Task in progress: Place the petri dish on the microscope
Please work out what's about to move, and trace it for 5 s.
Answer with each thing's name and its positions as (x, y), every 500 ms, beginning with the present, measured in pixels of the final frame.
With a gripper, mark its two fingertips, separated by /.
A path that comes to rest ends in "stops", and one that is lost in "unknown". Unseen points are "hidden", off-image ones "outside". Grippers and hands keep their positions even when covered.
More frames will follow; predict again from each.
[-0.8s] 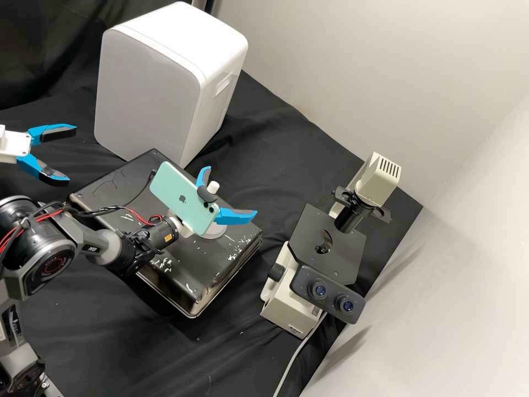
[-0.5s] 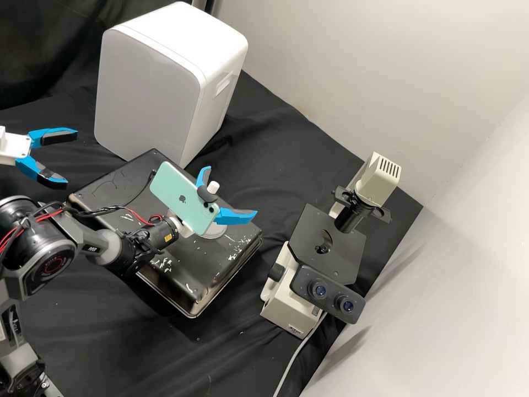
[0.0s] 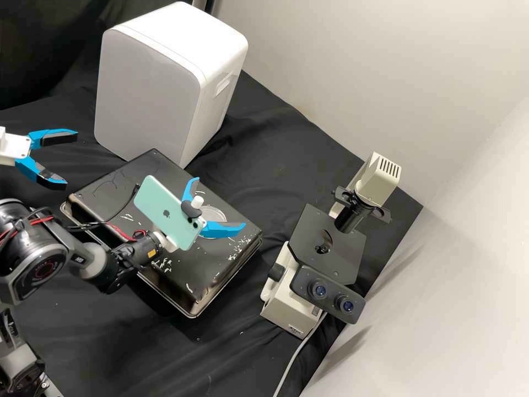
clear round petri dish: (208, 222) (208, 222) (208, 222) (208, 222) (208, 222) (208, 222) (208, 221) (209, 222) (215, 224) (228, 225) (234, 221)
right gripper: (199, 178)/(246, 224) (185, 199)/(230, 244) (184, 198)/(229, 243) (188, 195)/(234, 239) (192, 194)/(236, 237) (195, 195)/(235, 234) (200, 198)/(233, 229) (201, 199)/(233, 230) (209, 200)/(240, 234) (223, 198)/(255, 238) (229, 194)/(260, 235)

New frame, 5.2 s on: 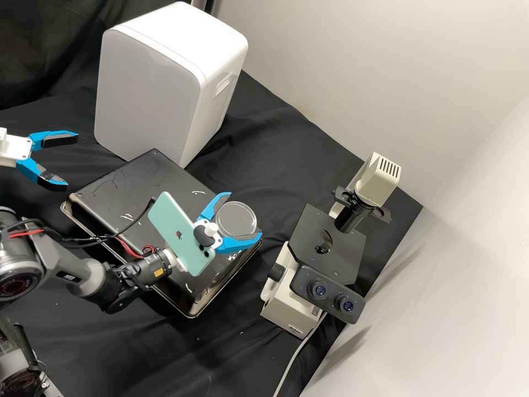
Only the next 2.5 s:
clear round petri dish: (236, 220) (260, 227) (284, 234) (293, 233) (309, 231) (315, 232)
right gripper: (231, 193)/(262, 233) (256, 202)/(285, 240) (282, 209)/(308, 248) (291, 210)/(316, 247) (306, 208)/(333, 243) (312, 209)/(338, 245)

